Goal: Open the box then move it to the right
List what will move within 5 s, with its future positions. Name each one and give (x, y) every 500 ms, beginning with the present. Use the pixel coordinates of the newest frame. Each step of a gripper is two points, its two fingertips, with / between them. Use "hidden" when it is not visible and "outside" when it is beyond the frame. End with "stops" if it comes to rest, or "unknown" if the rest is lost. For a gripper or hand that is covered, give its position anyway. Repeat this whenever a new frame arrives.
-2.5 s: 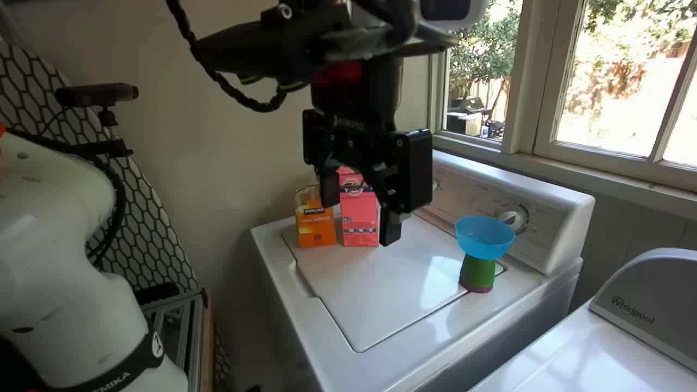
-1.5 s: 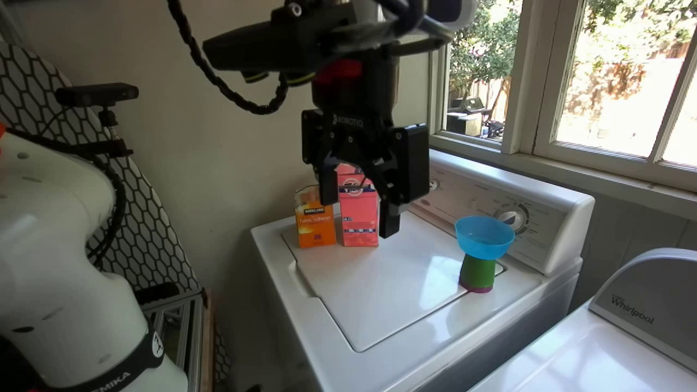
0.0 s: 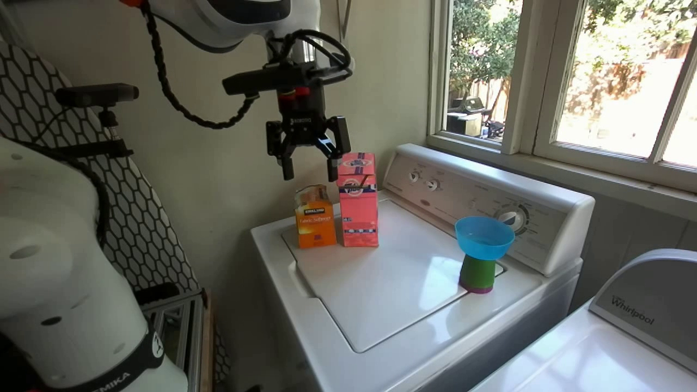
gripper: (333, 181)/(292, 180) (326, 164)/(297, 169) (317, 156)/(293, 165) (325, 159)/(297, 166) (329, 157)/(302, 168) (338, 151)/(315, 169) (346, 157)/(325, 175) (353, 155)/(332, 174) (351, 149)/(332, 170) (353, 150)/(335, 172) (356, 152)/(338, 174)

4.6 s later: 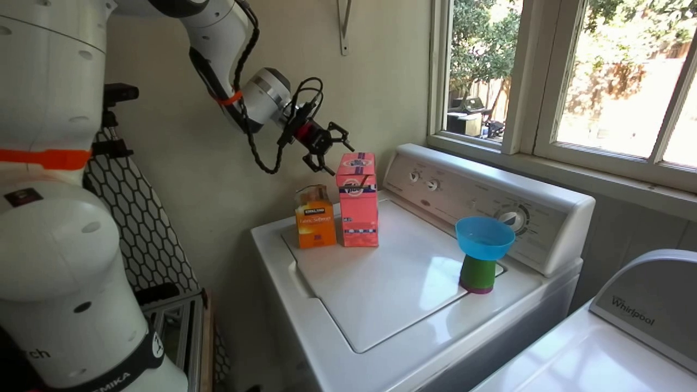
gripper: (354, 150)/(336, 173) (357, 151)/(339, 174) (361, 154)/(342, 176) (361, 146)/(343, 168) (362, 124)/(346, 148) (389, 123)/(371, 148) (403, 129)/(383, 152) (391, 136)/(369, 154) (380, 152)/(354, 162) (382, 156)/(355, 165) (393, 156)/(365, 163)

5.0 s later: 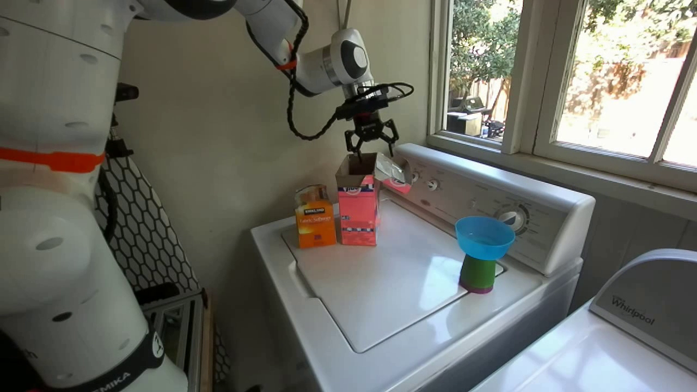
pink Tide detergent box: (363, 197) (363, 197) (363, 197) (362, 197) (359, 198) (360, 187) (372, 167) (386, 155) (407, 146) (419, 144) (430, 143)
gripper: (393, 156)/(365, 163) (393, 166)/(365, 170) (394, 175)/(366, 178) (388, 181)/(373, 182) (381, 182)/(380, 182) (381, 171)/(380, 172) (388, 144)/(387, 144) (399, 130)/(398, 130) (430, 116)/(429, 116) (431, 117)/(429, 117) (454, 113)/(452, 113)

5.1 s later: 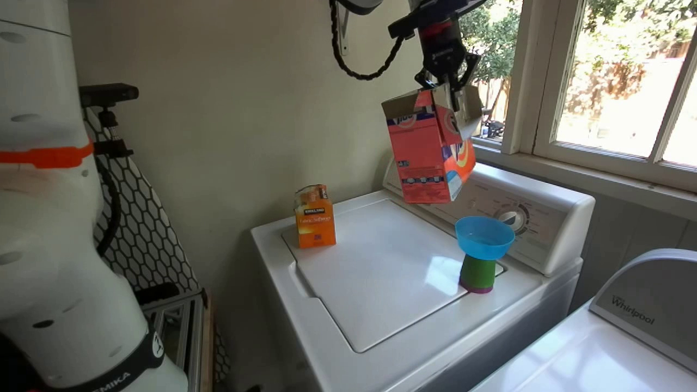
pink Tide detergent box: (431, 143) (468, 123) (488, 113) (520, 126) (557, 158) (559, 205) (568, 242) (575, 281) (582, 319) stops
gripper: (458, 111)/(456, 112) (496, 92)/(494, 92) (511, 80)/(509, 81) (544, 85)/(542, 86) (612, 111)/(608, 111) (618, 178)/(614, 178) (627, 194)/(623, 194) (649, 237)/(645, 236) (671, 307)/(666, 305) stops

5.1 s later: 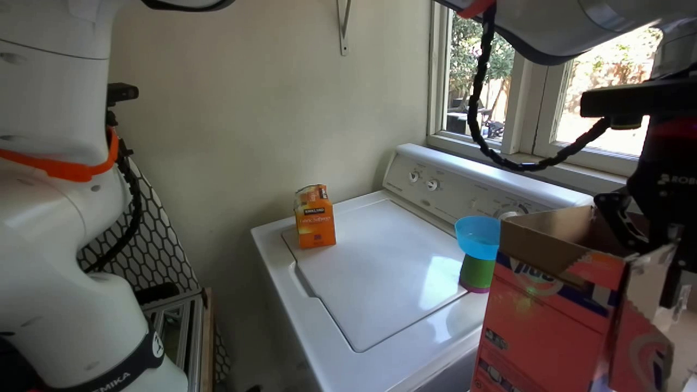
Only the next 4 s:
pink Tide detergent box: (583, 324) (580, 331) (594, 333) (601, 330) (604, 332) (605, 336) (607, 341) (614, 344) (621, 347)
gripper: (669, 308)/(664, 306) (660, 324)/(655, 322) (661, 334)/(657, 333) (662, 333)/(658, 331) (672, 338)/(668, 336) (669, 344)/(665, 342) (685, 355)/(650, 337) outside/(638, 308) outside/(647, 288)

